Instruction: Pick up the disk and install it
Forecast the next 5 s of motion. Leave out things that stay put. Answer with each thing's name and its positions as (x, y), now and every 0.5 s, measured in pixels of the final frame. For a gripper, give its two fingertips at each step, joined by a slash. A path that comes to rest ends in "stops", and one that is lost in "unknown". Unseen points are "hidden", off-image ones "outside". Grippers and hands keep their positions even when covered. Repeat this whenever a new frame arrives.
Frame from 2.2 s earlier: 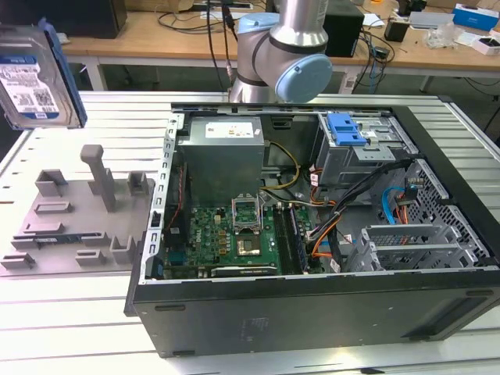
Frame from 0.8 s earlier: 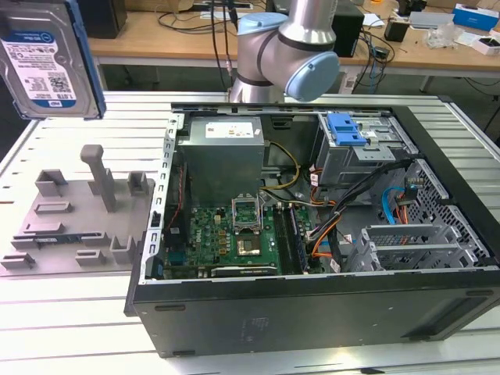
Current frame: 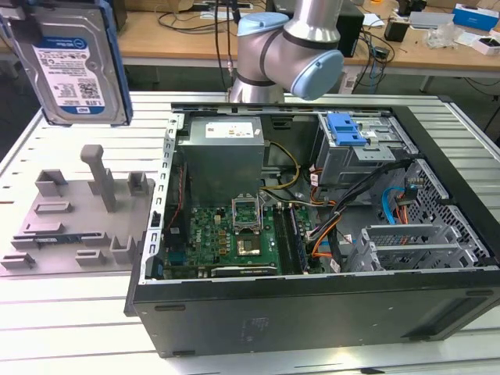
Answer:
hard disk in blue caddy: (70, 66) (86, 71) (102, 76) (118, 81) (134, 87) (159, 96) (185, 102) (212, 107) (238, 112) (269, 123) (299, 132)
gripper: (42, 31)/(33, 40) (60, 34)/(51, 43) (76, 37)/(69, 46) (92, 43)/(86, 53) (107, 51)/(101, 62) (132, 59)/(127, 71) (157, 65)/(153, 77) (187, 70)/(186, 83) (213, 75)/(214, 89) (242, 85)/(243, 99) (271, 94)/(275, 110)

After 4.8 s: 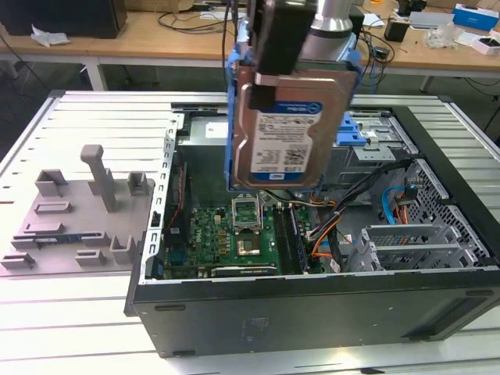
hard disk in blue caddy: (287, 129) (316, 137) (328, 140) (328, 140) (330, 142) (333, 143) (335, 145) (337, 147) (353, 152) (371, 158) (390, 164)
gripper: (260, 91)/(264, 106) (289, 99)/(294, 115) (297, 100)/(303, 117) (298, 100)/(304, 117) (298, 100)/(304, 117) (300, 101)/(306, 118) (301, 102)/(307, 119) (303, 106)/(309, 124) (318, 114)/(326, 133) (348, 120)/(357, 139) (363, 125)/(373, 144)

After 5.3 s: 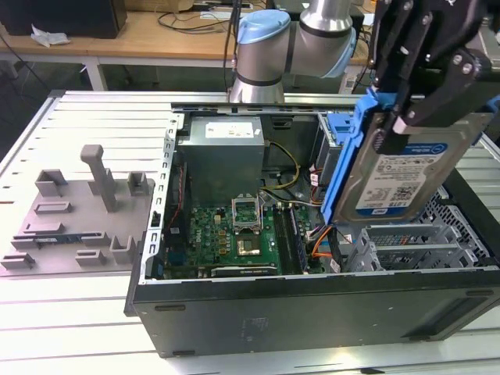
hard disk in blue caddy: (402, 167) (420, 170) (437, 173) (449, 175) (460, 178) (459, 178) (457, 178) (455, 181) (453, 183) (452, 186) (450, 189)
gripper: (371, 128)/(383, 147) (395, 132)/(408, 151) (414, 135)/(428, 154) (426, 138)/(440, 157) (435, 140)/(450, 159) (433, 141)/(448, 159) (430, 142)/(444, 161) (427, 147)/(440, 166) (427, 149)/(440, 168) (426, 151)/(439, 169) (426, 154)/(439, 172)

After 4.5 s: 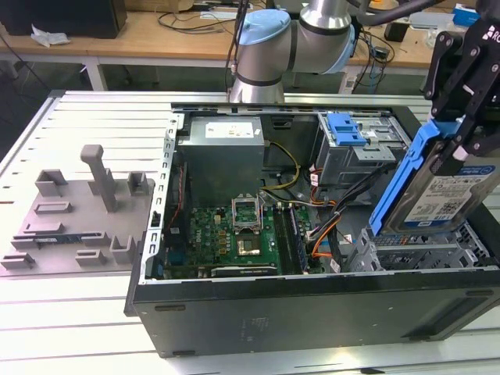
hard disk in blue caddy: (452, 186) (450, 189) (449, 192) (446, 196) (443, 201) (440, 206) (437, 210) (432, 216) (428, 222) (406, 246) (397, 256)
gripper: (426, 151)/(439, 169) (426, 154)/(439, 172) (426, 156)/(439, 175) (424, 160)/(436, 179) (422, 163)/(434, 182) (419, 168)/(431, 186) (414, 176)/(425, 195) (409, 184)/(419, 203) (405, 192)/(414, 210) (401, 194)/(413, 217) (399, 190)/(415, 222)

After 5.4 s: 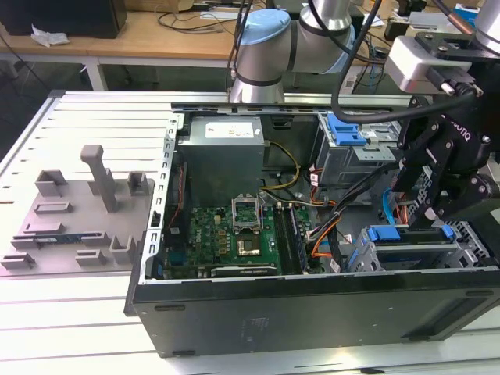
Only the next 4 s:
gripper: (399, 190)/(415, 222) (399, 190)/(415, 222) (399, 190)/(416, 222) (398, 188)/(414, 218) (406, 197)/(426, 225) (418, 211)/(430, 226) (421, 211)/(433, 226) (416, 210)/(428, 224) (413, 210)/(423, 224)

